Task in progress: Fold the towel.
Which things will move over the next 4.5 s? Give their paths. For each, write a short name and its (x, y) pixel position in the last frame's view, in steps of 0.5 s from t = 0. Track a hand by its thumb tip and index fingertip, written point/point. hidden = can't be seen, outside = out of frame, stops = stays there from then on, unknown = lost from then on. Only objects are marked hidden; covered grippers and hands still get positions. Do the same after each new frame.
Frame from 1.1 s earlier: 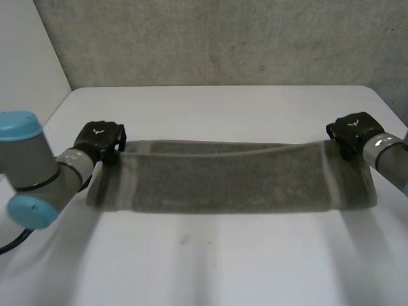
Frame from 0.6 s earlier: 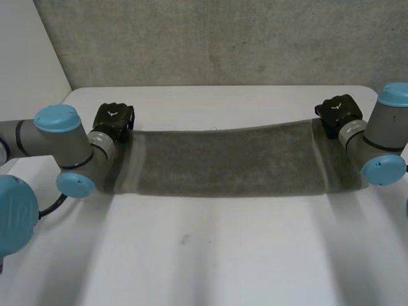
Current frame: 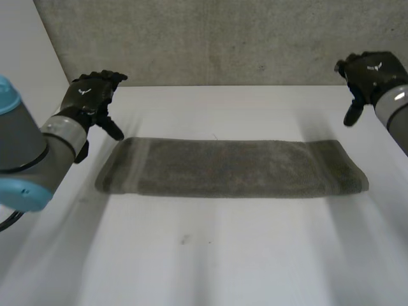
gray towel: (232, 168) (230, 167) (255, 171) (250, 175) (231, 174) (232, 175) (231, 176) (224, 178) (216, 181) (209, 182)
left robot hand: (121, 138)/(126, 78) (122, 169)/(128, 107) (122, 171)/(127, 107) (121, 171)/(126, 106) (123, 170)/(128, 104) (126, 168)/(131, 99) (131, 168)/(137, 99) (151, 182)/(156, 119) (171, 195)/(174, 139) (187, 207)/(190, 156)
right robot hand: (347, 124)/(337, 69) (347, 177)/(336, 147) (378, 155)/(370, 138) (271, 163)/(263, 148) (201, 179)/(193, 169) (257, 171)/(251, 159) (300, 165)/(295, 151) (279, 176)/(269, 151) (257, 186)/(243, 150) (239, 194)/(221, 150)

